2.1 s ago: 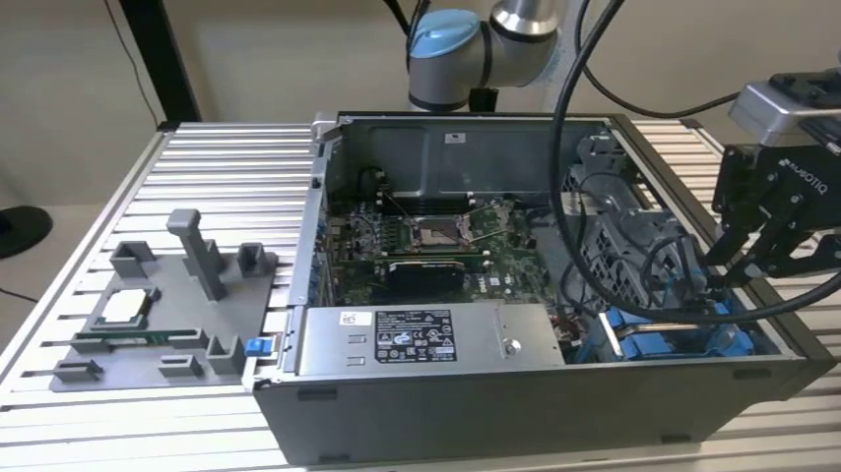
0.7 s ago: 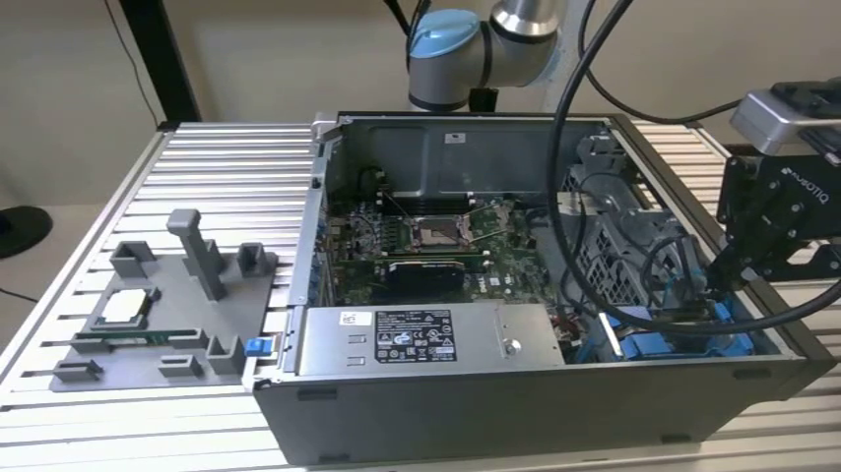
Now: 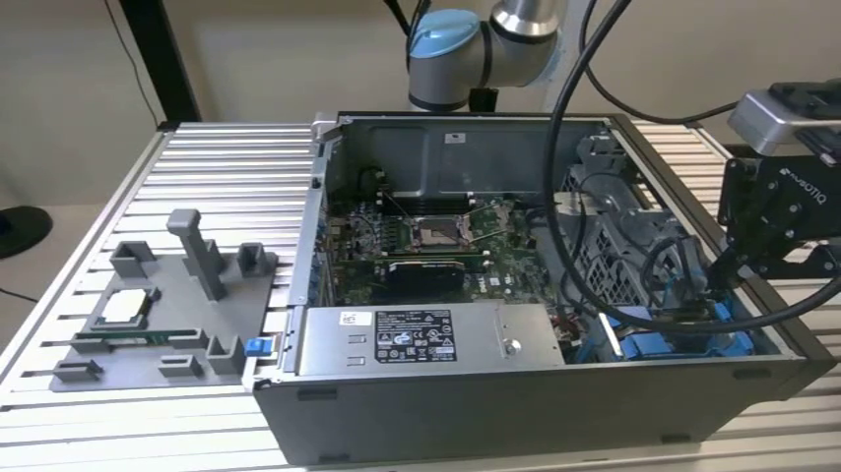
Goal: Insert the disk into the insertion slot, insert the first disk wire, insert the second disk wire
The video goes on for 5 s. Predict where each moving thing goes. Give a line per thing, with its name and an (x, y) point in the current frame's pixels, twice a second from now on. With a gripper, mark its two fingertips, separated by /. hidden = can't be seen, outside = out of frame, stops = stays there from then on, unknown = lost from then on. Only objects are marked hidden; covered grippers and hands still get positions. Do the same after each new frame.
black disk wire: (673, 253) (673, 250) (672, 245) (671, 241) (669, 236) (666, 231) (661, 228) (653, 227) (651, 230) (650, 235) (651, 243)
gripper: (720, 279)/(720, 279) (719, 276)/(719, 276) (720, 269)/(720, 269) (719, 263)/(719, 263) (716, 257)/(716, 257) (710, 253)/(710, 253) (700, 250)/(700, 250) (685, 251)/(685, 251) (680, 256)/(680, 256) (679, 262)/(679, 262) (679, 273)/(679, 273)

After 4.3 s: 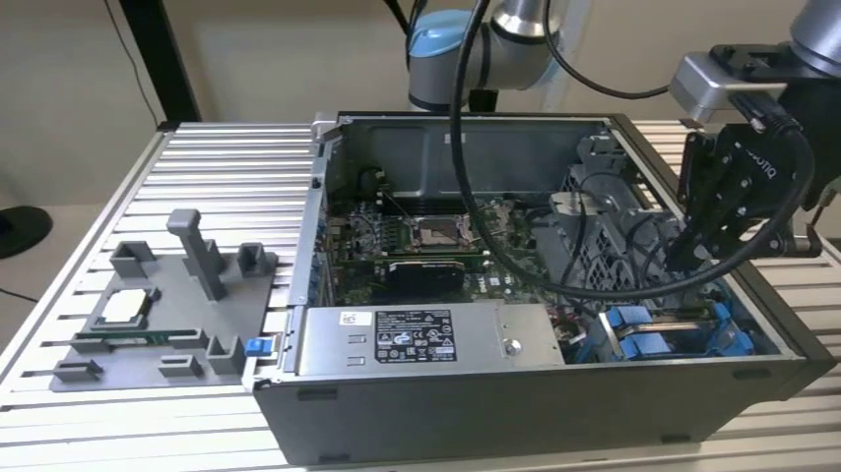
black disk wire: (649, 232) (651, 240) (652, 248) (653, 255) stops
gripper: (679, 260)/(679, 260) (679, 268)/(679, 268) (680, 280)/(680, 280) (682, 290)/(682, 290) (687, 294)/(687, 294) stops

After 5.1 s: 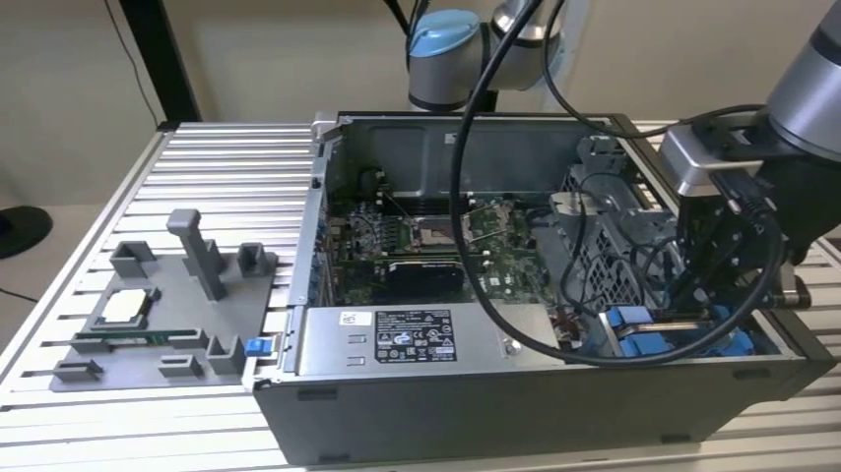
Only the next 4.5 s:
gripper: (682, 299)/(682, 299) (681, 300)/(681, 300) (681, 301)/(681, 301) (680, 302)/(680, 302) (679, 304)/(679, 304) (676, 308)/(676, 308) (661, 264)/(704, 344) (664, 257)/(709, 337) (676, 239)/(724, 320) (687, 221)/(740, 303)

